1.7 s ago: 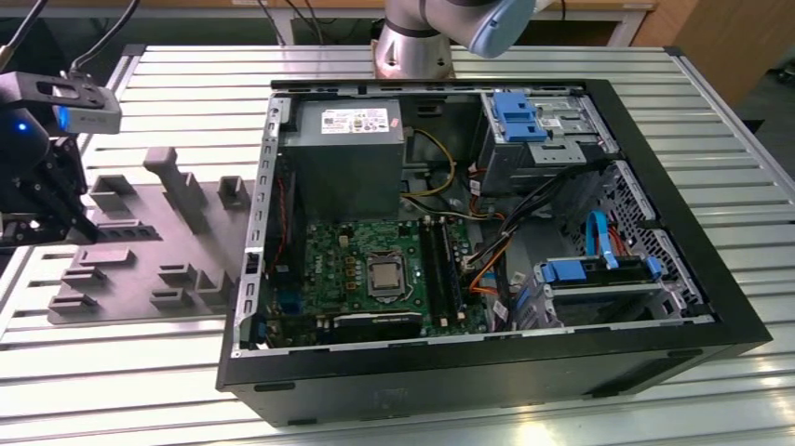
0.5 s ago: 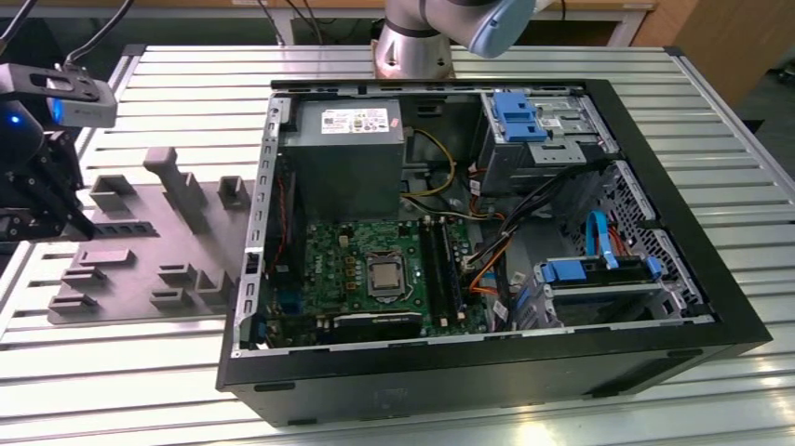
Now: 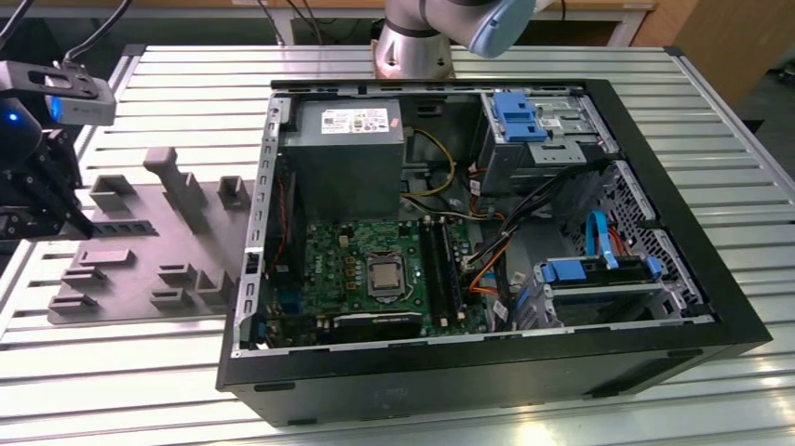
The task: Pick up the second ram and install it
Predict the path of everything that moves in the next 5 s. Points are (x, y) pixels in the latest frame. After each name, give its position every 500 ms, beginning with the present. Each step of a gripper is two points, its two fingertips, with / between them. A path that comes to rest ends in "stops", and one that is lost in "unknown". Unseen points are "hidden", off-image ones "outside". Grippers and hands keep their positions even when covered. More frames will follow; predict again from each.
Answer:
RAM stick: (92, 230) (90, 229) (89, 227) (87, 225) (86, 224) (84, 223) (83, 221) (81, 220) stops
gripper: (94, 250)/(93, 253) (92, 249)/(91, 252) (91, 248)/(89, 251) (89, 246)/(88, 250) (88, 245)/(87, 248) (86, 244)/(85, 247) (85, 243)/(84, 246) (84, 242)/(83, 245) stops

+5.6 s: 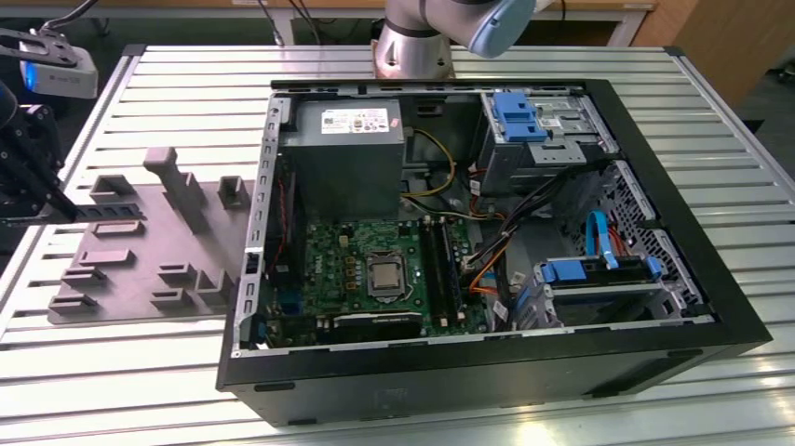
RAM stick: (75, 214) (73, 212) (71, 211) (70, 209) (67, 207) (65, 204) (63, 201) (60, 199) (57, 196) (54, 193) (51, 189)
gripper: (78, 236)/(76, 239) (76, 235)/(75, 238) (75, 234)/(74, 237) (73, 232)/(72, 236) (71, 231)/(70, 234) (69, 229)/(68, 232) (67, 226)/(65, 230) (64, 224)/(62, 227) (61, 221)/(59, 224) (57, 218)/(56, 221) (54, 215)/(52, 218)

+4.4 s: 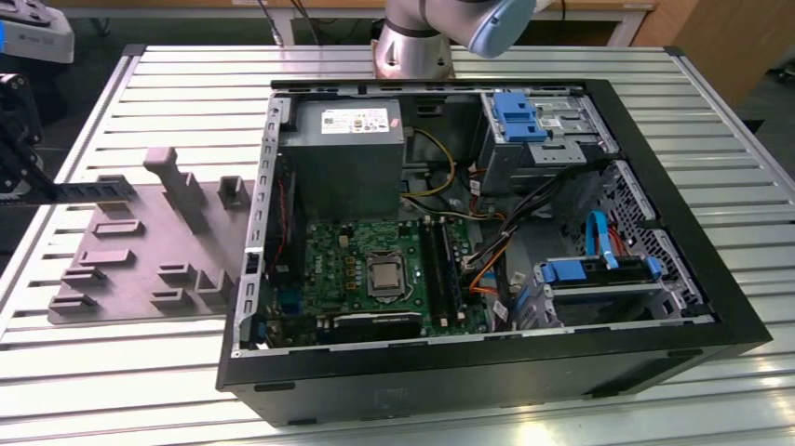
RAM stick: (55, 193) (52, 190) (48, 186) (45, 183) (42, 180) (38, 176) (34, 173) stops
gripper: (58, 219)/(57, 222) (55, 216)/(53, 219) (51, 213)/(50, 216) (48, 210)/(46, 213) (45, 207)/(43, 210) (41, 204)/(40, 207) (38, 201)/(36, 204) stops

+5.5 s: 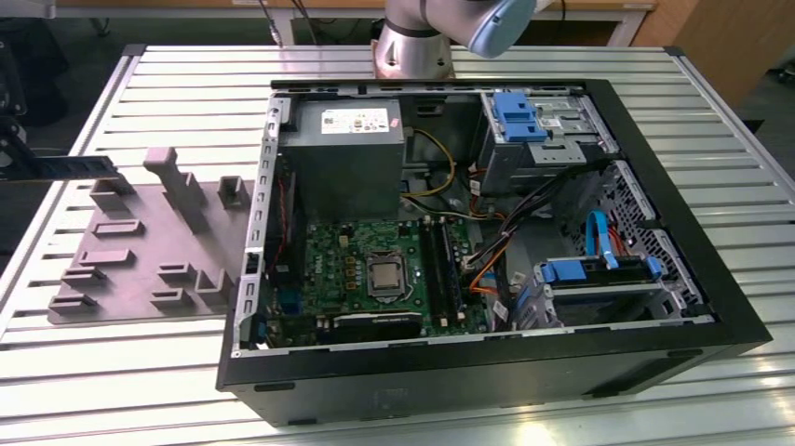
RAM stick: (41, 170) (45, 169) (50, 168) (55, 168) (59, 168) (63, 168) (67, 168) (72, 167) (77, 167) (81, 167) (86, 167)
gripper: (43, 198)/(41, 201) (47, 197)/(46, 201) (51, 197)/(50, 201) (55, 197)/(54, 200) (60, 197)/(58, 200) (64, 197)/(63, 200) (69, 196)/(68, 200) (74, 196)/(73, 199) (79, 196)/(77, 199) (83, 196)/(82, 199) (88, 195)/(86, 199)

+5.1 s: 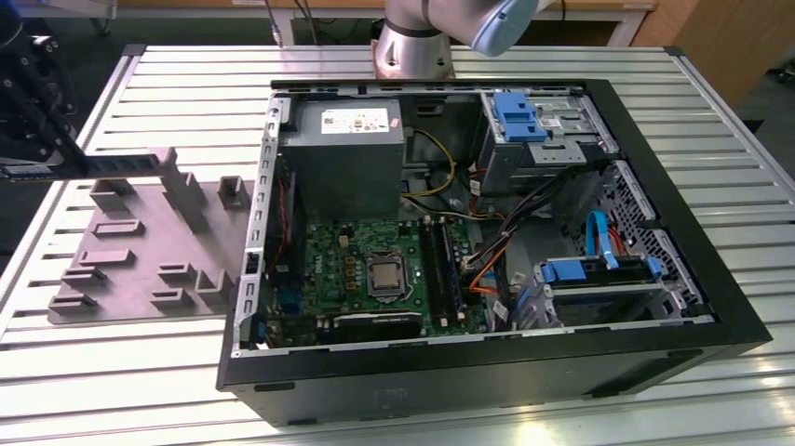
RAM stick: (87, 167) (91, 167) (95, 167) (100, 166) (104, 166) (109, 166) (113, 166) (118, 166) (123, 166) (128, 166) (134, 166)
gripper: (88, 195)/(87, 199) (93, 195)/(91, 198) (97, 195)/(96, 198) (102, 194)/(101, 198) (106, 194)/(105, 198) (111, 194)/(109, 197) (115, 194)/(114, 197) (120, 193)/(119, 197) (124, 193)/(123, 197) (130, 193)/(129, 196) (136, 193)/(135, 196)

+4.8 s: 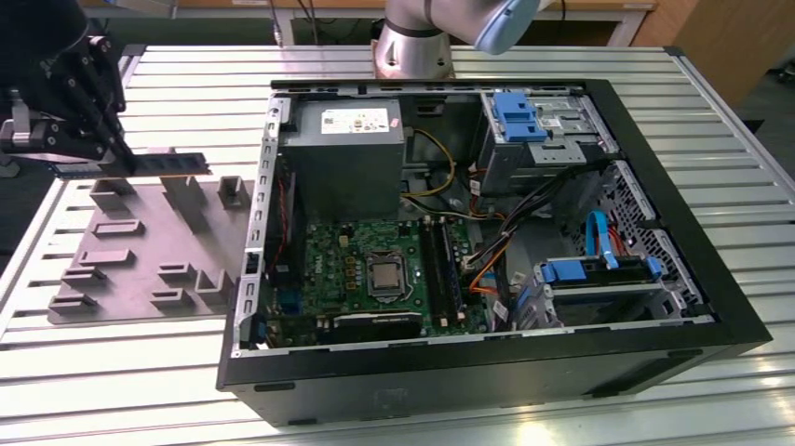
RAM stick: (132, 166) (137, 166) (142, 166) (147, 165) (153, 165) (158, 165) (163, 165) (168, 164) (173, 164) (179, 164) (184, 164)
gripper: (133, 193)/(132, 196) (139, 192)/(138, 196) (144, 192)/(143, 195) (149, 192)/(148, 195) (154, 192)/(153, 195) (159, 191)/(158, 195) (164, 191)/(163, 194) (169, 191)/(168, 194) (175, 191)/(174, 194) (180, 190)/(179, 193) (186, 190)/(185, 193)

